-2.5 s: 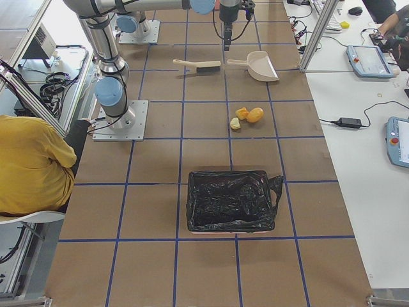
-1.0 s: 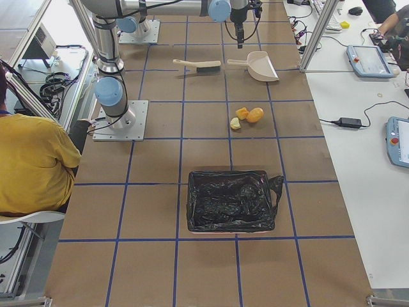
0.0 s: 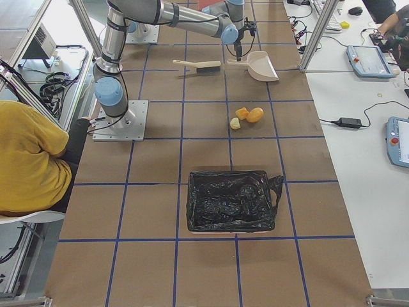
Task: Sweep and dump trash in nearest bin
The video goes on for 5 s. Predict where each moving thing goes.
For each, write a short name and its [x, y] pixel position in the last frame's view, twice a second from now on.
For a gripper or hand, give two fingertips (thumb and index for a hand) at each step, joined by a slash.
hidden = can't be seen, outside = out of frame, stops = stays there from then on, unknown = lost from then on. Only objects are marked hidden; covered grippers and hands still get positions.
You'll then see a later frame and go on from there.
beige dustpan: [258, 66] [258, 66] [258, 66] [258, 66] [263, 66] [269, 66] [268, 77] [259, 100] [249, 124] [243, 138] [241, 139]
robot's left gripper: outside outside outside outside outside outside outside outside/[201, 6] [196, 16]/[196, 25] [193, 27]/[192, 37] [191, 40]/[191, 51]
robot's right gripper: [236, 51]/[239, 61] [232, 57]/[234, 67] [231, 59]/[233, 67] [231, 62]/[233, 67] [234, 62]/[235, 65] [240, 60]/[242, 64] [245, 75]/[248, 80] [242, 110]/[247, 115] [233, 144]/[240, 147] [236, 165]/[244, 166] [239, 167]/[246, 167]

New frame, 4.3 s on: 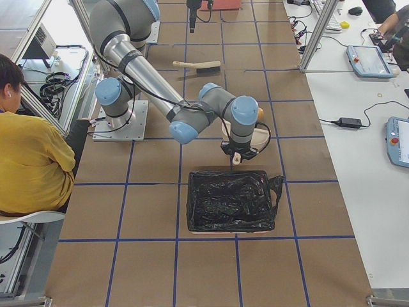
beige hand brush: [200, 66] [200, 66] [200, 66] [200, 66] [200, 66] [200, 66] [202, 66] [207, 65] [212, 65] [223, 77] [230, 91]
robot's left gripper: [193, 23]/[192, 33] [192, 34]/[192, 45] [188, 47]/[188, 58] [184, 59]/[184, 70] [183, 60]/[182, 72] [182, 61]/[181, 71] [181, 65]/[181, 68] [182, 64]/[182, 67] [189, 62]/[189, 65] [207, 74]/[208, 78] [209, 90]/[210, 94]
robot's right gripper: [233, 159]/[241, 161] [239, 166]/[246, 167] [238, 168]/[246, 168] [238, 165]/[245, 165] [242, 167]/[249, 167] [244, 165]/[251, 165] [245, 163]/[252, 162] stops

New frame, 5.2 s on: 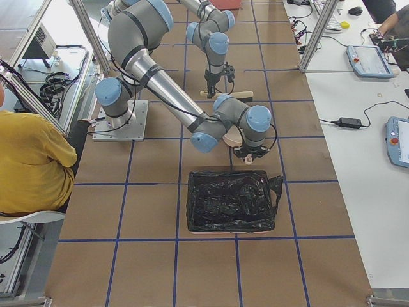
beige hand brush: [230, 97] [229, 96] [229, 96] [228, 99] [227, 102] [226, 105] [227, 108] [227, 110] [227, 112] [227, 114] [230, 110]
robot's left gripper: [210, 94]/[210, 98] [209, 98]/[211, 102] [209, 100]/[212, 103] [209, 103]/[211, 107] [209, 107]/[211, 111] [207, 110]/[209, 114] [206, 111]/[208, 114] [207, 111]/[208, 115] [208, 111]/[209, 115] [210, 111]/[209, 115] [212, 108]/[210, 112]

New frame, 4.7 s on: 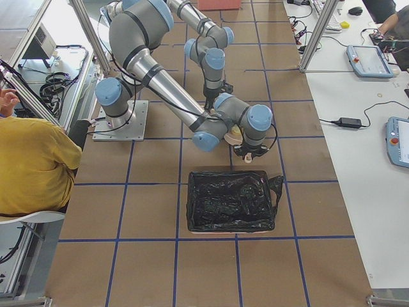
beige hand brush: [227, 115] [232, 107] [237, 99] [252, 93] [258, 97] [257, 105] [256, 110] [252, 109] [247, 107] [244, 105] [246, 99]
hand on the left: [17, 100]/[15, 91] outside outside outside outside outside outside outside outside [22, 138]/[31, 137] outside
hand on the right: outside outside outside outside outside outside outside outside outside [40, 137]/[40, 132] [6, 158]/[1, 164]
robot's left gripper: [210, 111]/[209, 114] [213, 105]/[211, 109] [213, 93]/[211, 97] [231, 84]/[230, 88] [244, 90]/[242, 94] [244, 93]/[242, 96] [235, 100]/[232, 104] [221, 108]/[220, 111] [217, 109]/[216, 112] [222, 101]/[221, 104] [225, 94]/[225, 98]

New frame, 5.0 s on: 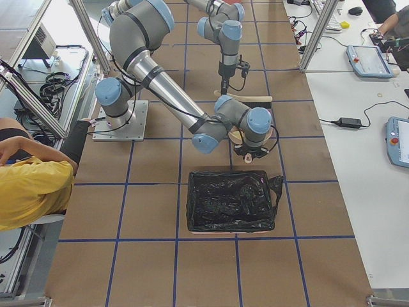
beige dustpan: [249, 136] [253, 137] [257, 138] [252, 149] [240, 168] [227, 187] [219, 199] [214, 205] [210, 211] [211, 215] [216, 217]
beige hand brush: [247, 100] [233, 84] [220, 68] [211, 61] [208, 63] [204, 64] [202, 65] stops
yellow-orange food chunk: hidden hidden hidden hidden hidden hidden [218, 198] [213, 202] [209, 206] [212, 205] [218, 204]
pale yellow food chunk: [238, 135] hidden hidden hidden hidden hidden [203, 189] hidden hidden hidden hidden
hand on the left: outside outside outside outside outside outside [26, 140]/[26, 132] [35, 145]/[37, 137] [44, 151]/[48, 142] outside outside
hand on the right: [6, 158]/[1, 164] [11, 159]/[5, 164] [16, 161]/[9, 164] [19, 157]/[12, 159] [22, 149]/[15, 149] [25, 142]/[18, 138] [31, 139]/[25, 134] [39, 143]/[35, 136] [46, 147]/[45, 138] stops
robot's left gripper: [224, 96]/[224, 99] [226, 71]/[226, 74] [204, 57]/[204, 60] [187, 54]/[187, 57] [180, 57]/[180, 61] [183, 60]/[183, 63] stops
robot's right gripper: [244, 158]/[251, 159] [244, 160]/[251, 161] [241, 163]/[249, 165] [238, 162]/[246, 165] [217, 186]/[224, 191] [189, 209]/[196, 216] [169, 229]/[175, 237] [167, 228]/[173, 237] [170, 223]/[176, 232] [166, 224]/[172, 232] [175, 222]/[182, 230]

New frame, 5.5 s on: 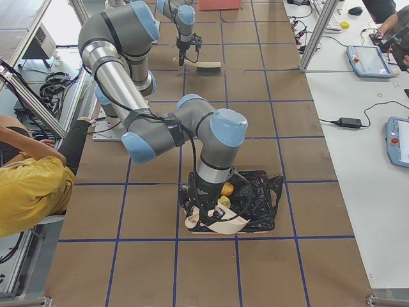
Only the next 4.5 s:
beige dustpan: [220, 219] [240, 193] [261, 166] [278, 140] [283, 112] [276, 88] [269, 68] [263, 62] stops
robot's left gripper: [182, 59]/[181, 66] [183, 57]/[182, 66] [194, 46]/[193, 56] [210, 14]/[209, 23] outside stops
robot's right gripper: [188, 223]/[197, 230] [204, 211]/[213, 217] [221, 182]/[229, 188] [245, 146]/[252, 151] [254, 110]/[258, 115] [250, 81]/[252, 85] [241, 61]/[242, 65] [235, 58]/[237, 62] stops

